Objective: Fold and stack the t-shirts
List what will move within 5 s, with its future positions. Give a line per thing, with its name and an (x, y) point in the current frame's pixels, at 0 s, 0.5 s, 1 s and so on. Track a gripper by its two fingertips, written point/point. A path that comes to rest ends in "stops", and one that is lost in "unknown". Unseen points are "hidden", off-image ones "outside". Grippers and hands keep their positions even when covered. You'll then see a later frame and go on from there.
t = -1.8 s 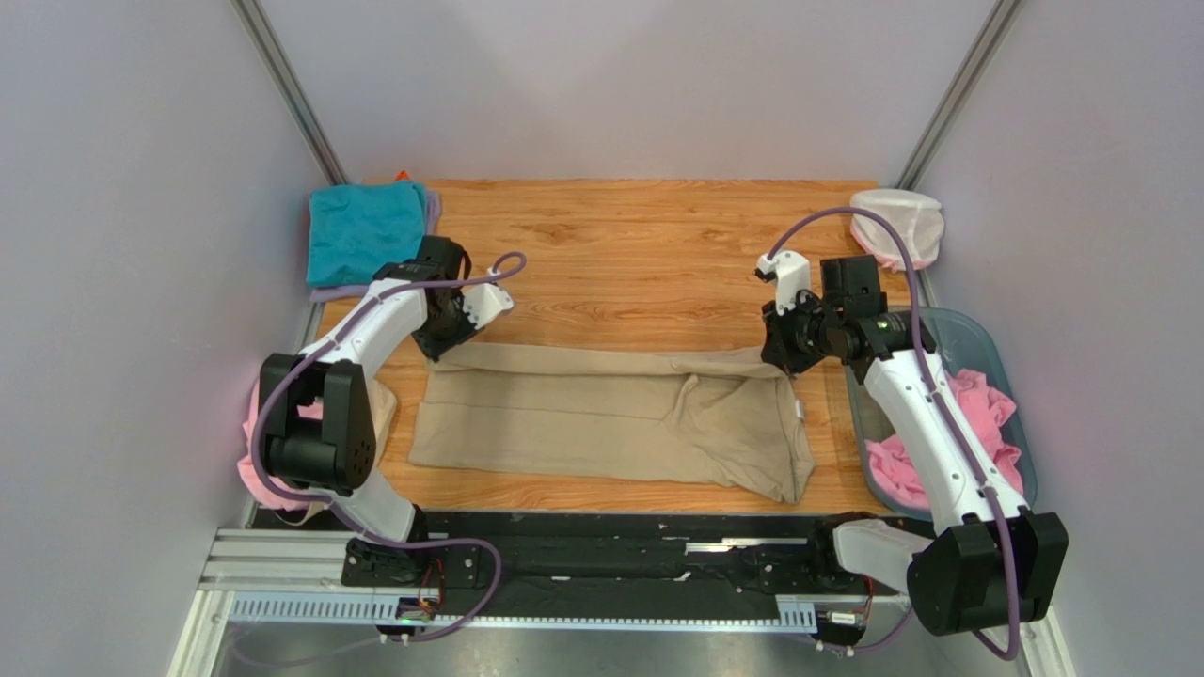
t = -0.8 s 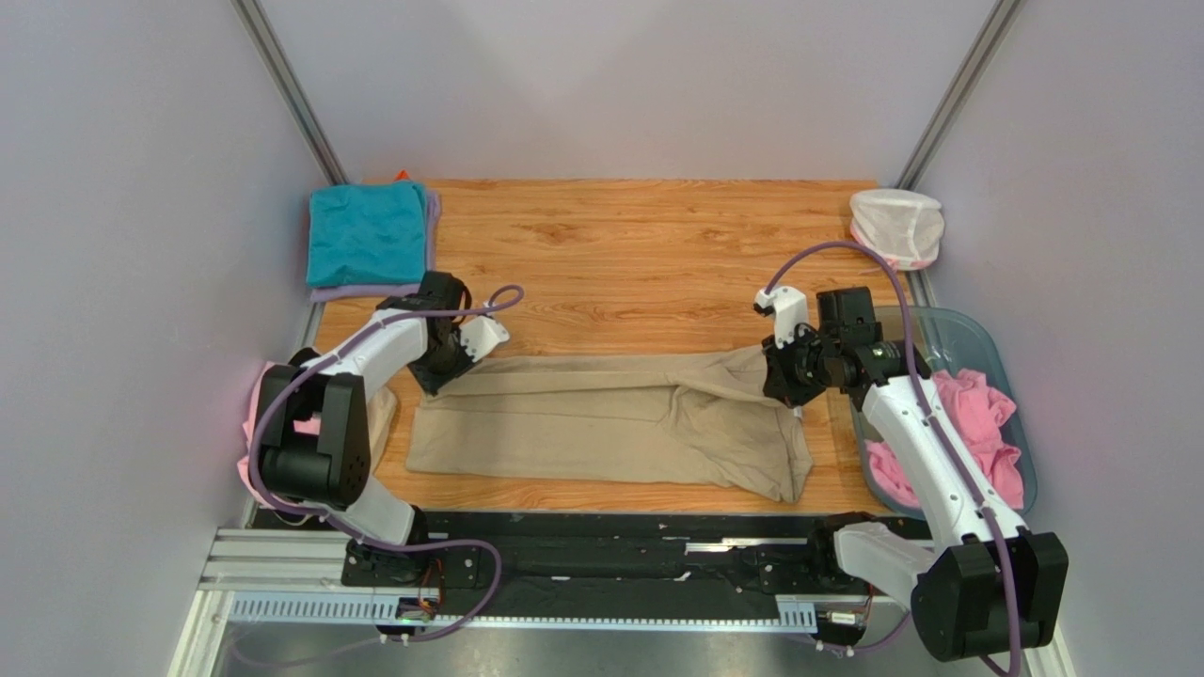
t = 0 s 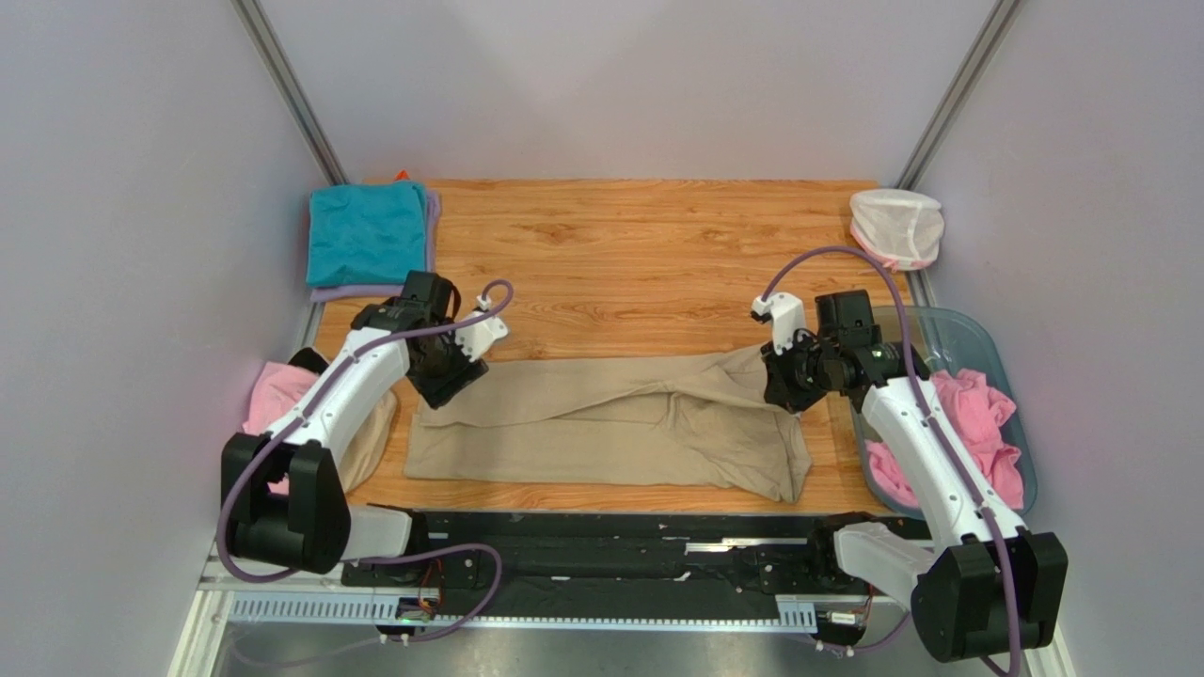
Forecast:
robot's left gripper: (428, 378)/(447, 403) (455, 354)/(473, 377) (459, 358)/(477, 381) (459, 361)/(477, 384) stops
robot's right gripper: (767, 398)/(767, 398) (765, 415)/(765, 415) (757, 448)/(779, 423) (737, 412)/(757, 389) (721, 401)/(738, 380) (710, 396)/(725, 378) (714, 391)/(715, 390) (711, 407)/(711, 407) (713, 445)/(713, 445) (705, 461)/(705, 458) (705, 475)/(717, 435)

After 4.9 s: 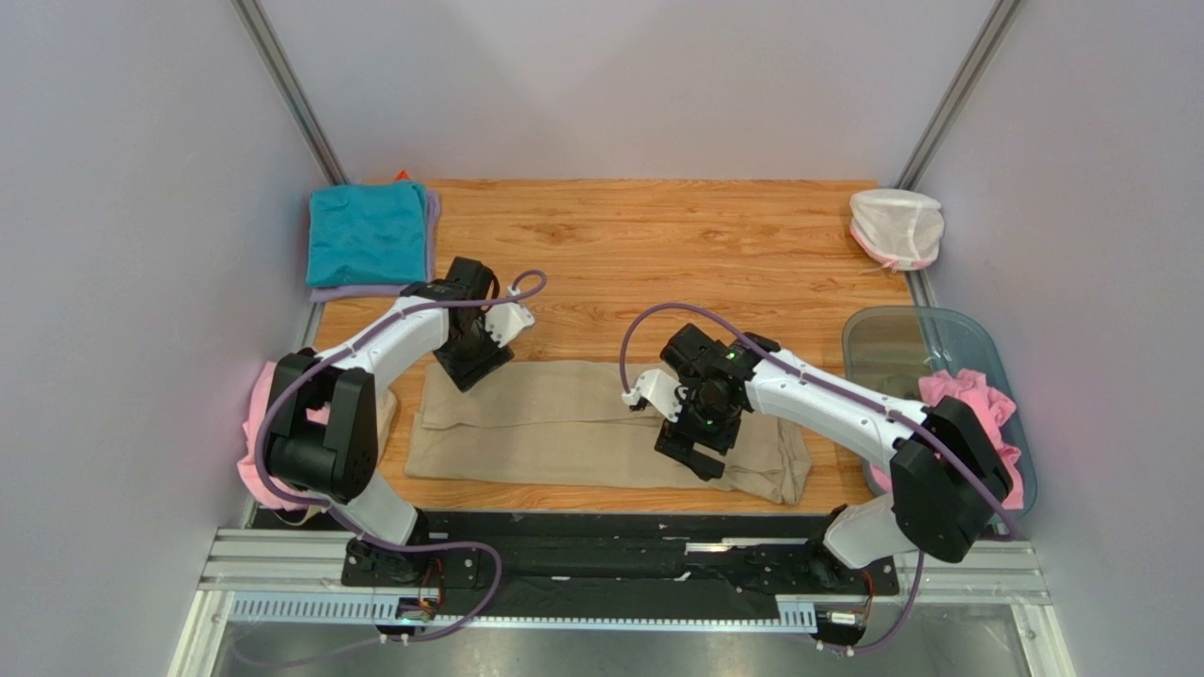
tan t-shirt: (615, 425) (615, 425) (615, 425) (615, 425) (615, 419) (613, 391) (612, 353) (613, 346) (613, 348) (610, 340) (610, 326)
robot's left gripper: (451, 365)/(469, 389) (454, 363)/(472, 389) (462, 362)/(482, 404) (458, 372)/(476, 415) (471, 368)/(487, 410) (467, 354)/(483, 398) (476, 336)/(489, 380) (477, 320)/(492, 363) (478, 320)/(491, 364) (488, 314)/(493, 359) (541, 327)/(532, 373)
robot's right gripper: (703, 478)/(715, 438) (711, 437)/(730, 392) (720, 417)/(746, 371) (721, 423)/(743, 378) (716, 416)/(734, 370) (712, 371)/(731, 328) (713, 318)/(731, 277) (712, 314)/(726, 272) (721, 325)/(735, 282) (719, 310)/(735, 268) (700, 261)/(718, 222)

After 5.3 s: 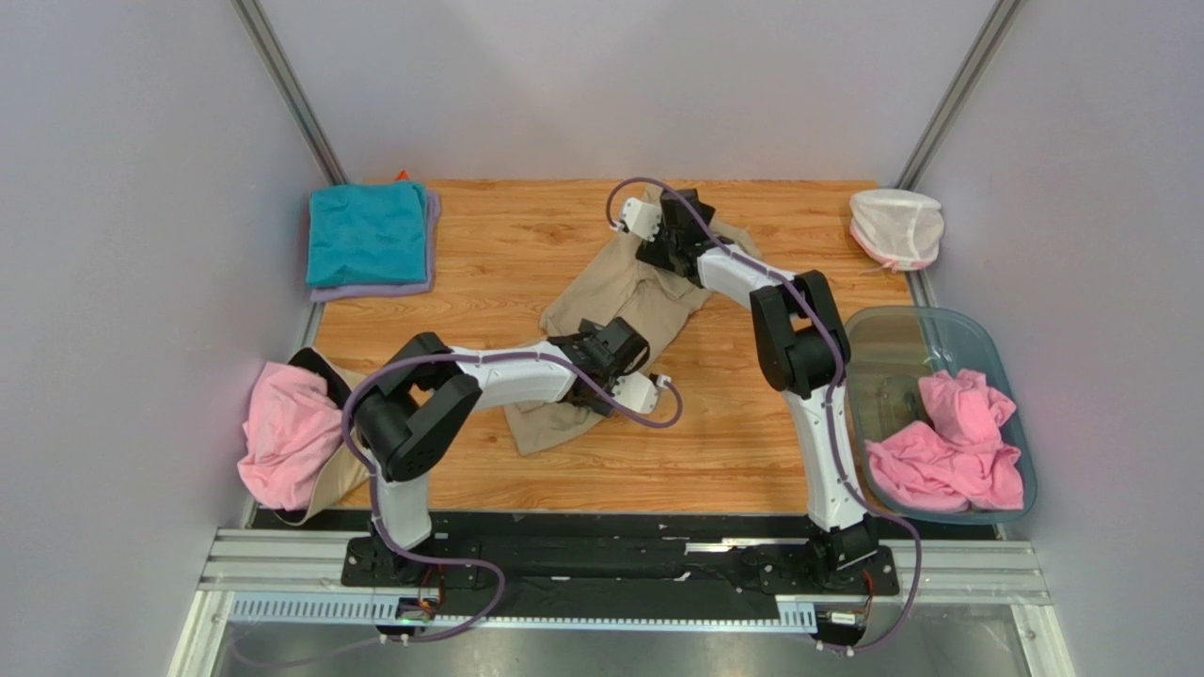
tan t-shirt: (621, 323) (617, 339) (619, 346) stops
robot's left gripper: (587, 335)/(571, 378) (614, 363)/(595, 407) (636, 382)/(617, 428) (646, 363)/(631, 411) (609, 351)/(600, 400) (585, 381)/(576, 431) (588, 404)/(577, 454) (599, 431)/(584, 480) (599, 425)/(585, 474) (558, 349)/(568, 399) (518, 299)/(542, 344)
robot's right gripper: (678, 252)/(696, 213) (641, 243)/(657, 204) (629, 241)/(644, 202) (624, 250)/(638, 209) (639, 249)/(655, 206) (647, 241)/(665, 198) (656, 247)/(674, 204) (666, 242)/(685, 200) (671, 245)/(693, 203) (687, 240)/(721, 201) (648, 249)/(680, 212)

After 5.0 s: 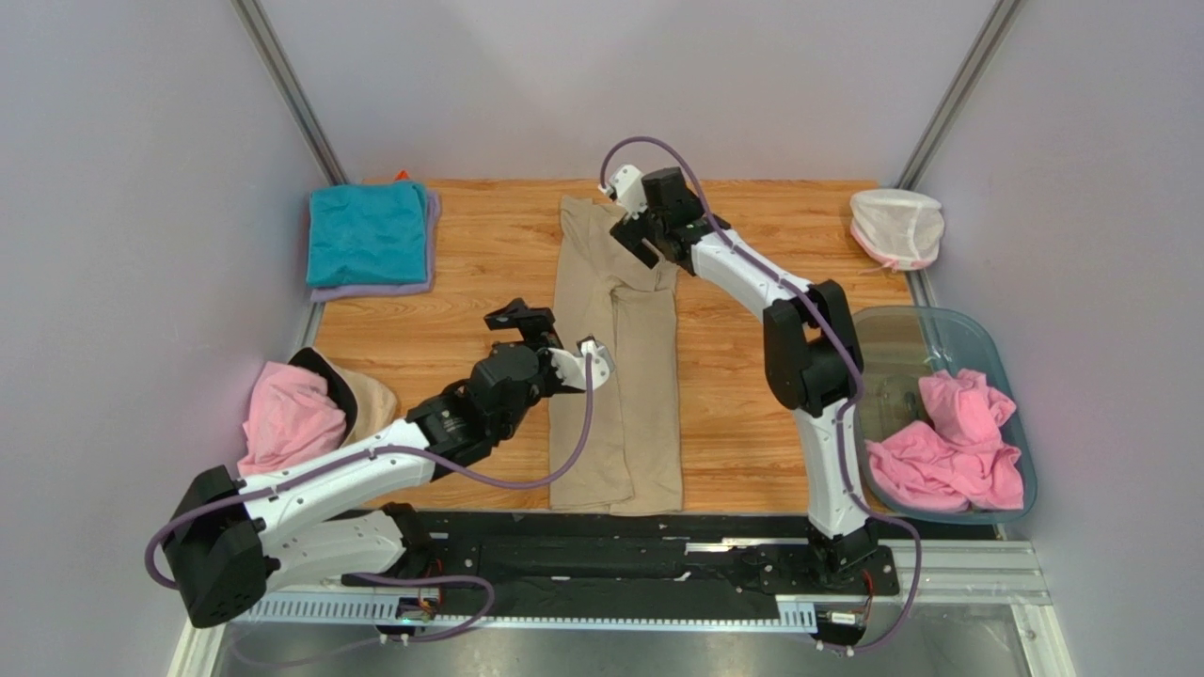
tan t-shirt: (617, 355) (617, 355) (617, 333) (624, 315) stops
robot's left gripper: (520, 301)/(543, 346) (512, 294)/(535, 338) (510, 292)/(533, 335) (505, 289)/(528, 331) (504, 285)/(528, 327) (506, 285)/(533, 330) (533, 351)/(549, 400) (560, 401)/(565, 443) (564, 423)/(569, 459) (573, 424)/(579, 460) (576, 418)/(582, 436)
robot's right gripper: (650, 246)/(683, 210) (636, 274)/(665, 238) (632, 248)/(658, 211) (640, 229)/(664, 192) (646, 227)/(671, 191) (661, 239)/(692, 201) (720, 369)/(748, 325) (715, 445)/(734, 397) stops

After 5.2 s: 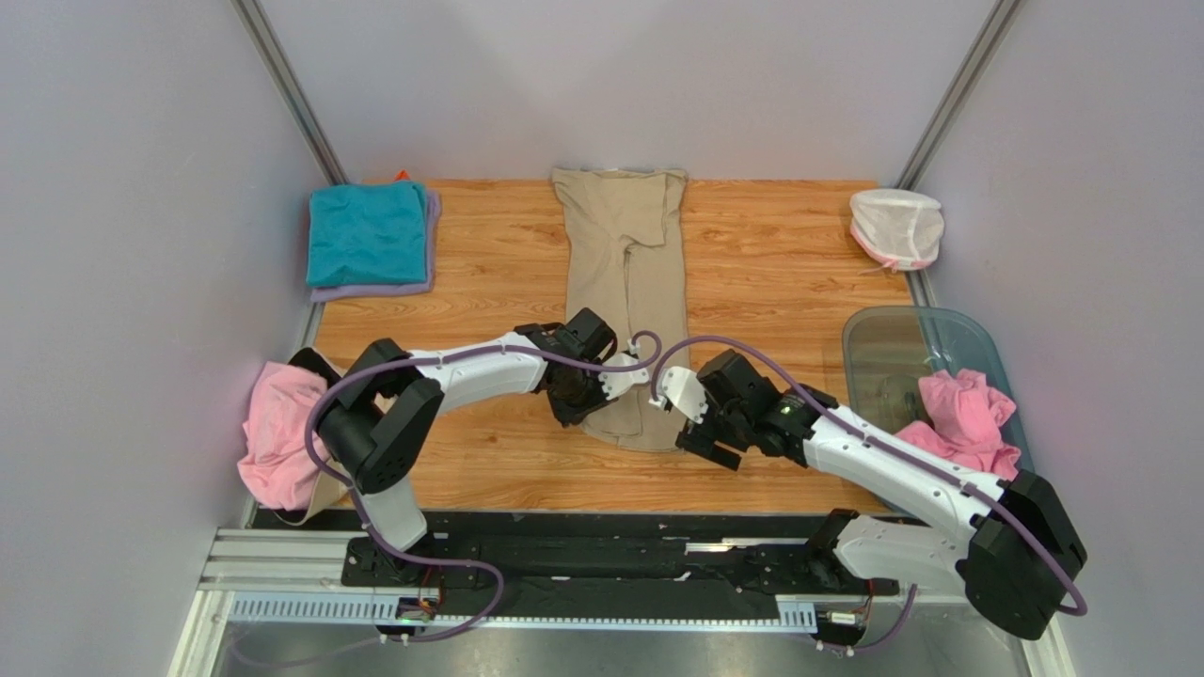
tan t-shirt: (626, 307) (626, 307) (626, 307) (627, 309) (628, 319) (628, 308) (627, 288) (626, 278) (624, 274) stops
robot's left gripper: (579, 422)/(579, 423) (579, 423)/(579, 423) (579, 424)/(579, 424) (579, 424)/(579, 424) (572, 452)/(572, 452) (570, 426)/(570, 426) (567, 365)/(567, 365) (566, 317)/(566, 317) (568, 303)/(568, 303) (560, 278)/(564, 285) (566, 257)/(572, 265)
robot's right gripper: (716, 448)/(733, 402) (691, 468)/(697, 422) (675, 451)/(677, 414) (671, 434)/(671, 434) (677, 455)/(677, 455) (679, 419)/(679, 419) (679, 360)/(679, 360) (676, 318)/(676, 318) (677, 309)/(677, 305) (676, 290)/(678, 278) (682, 284)/(686, 269)

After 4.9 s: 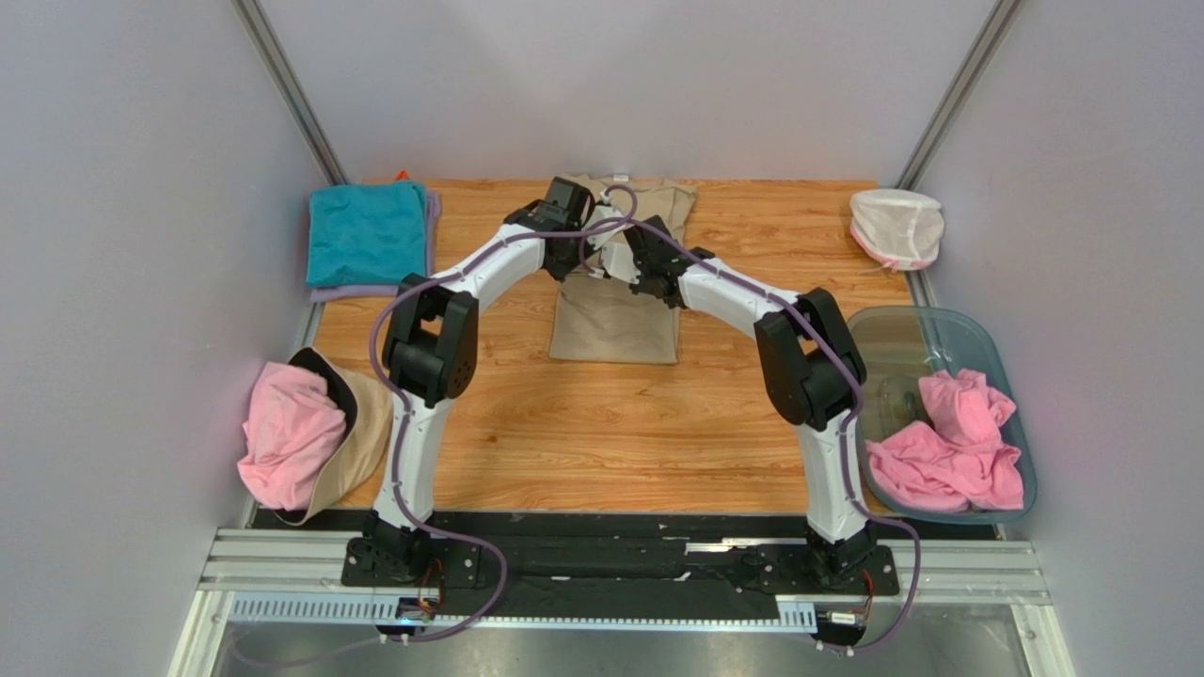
tan t-shirt: (619, 271) (619, 271) (619, 271) (619, 271) (619, 271) (619, 271) (623, 269) (624, 277) (629, 318) (626, 354) (630, 338)
robot's left gripper: (563, 265)/(568, 273) (578, 250)/(588, 265) (530, 271)/(549, 302) (540, 323)/(555, 360) (545, 333)/(560, 368) (551, 335)/(565, 369) (559, 342)/(564, 356) (564, 353)/(564, 353) (556, 410)/(556, 410) (538, 448)/(538, 448) (554, 389)/(554, 389)
robot's right gripper: (681, 282)/(684, 269) (678, 307)/(687, 282) (662, 362)/(675, 324) (667, 377)/(678, 338) (673, 376)/(684, 339) (670, 366)/(680, 330) (666, 350)/(669, 336) (670, 349)/(670, 349) (665, 416)/(665, 415) (658, 459)/(658, 459) (658, 411)/(658, 411)

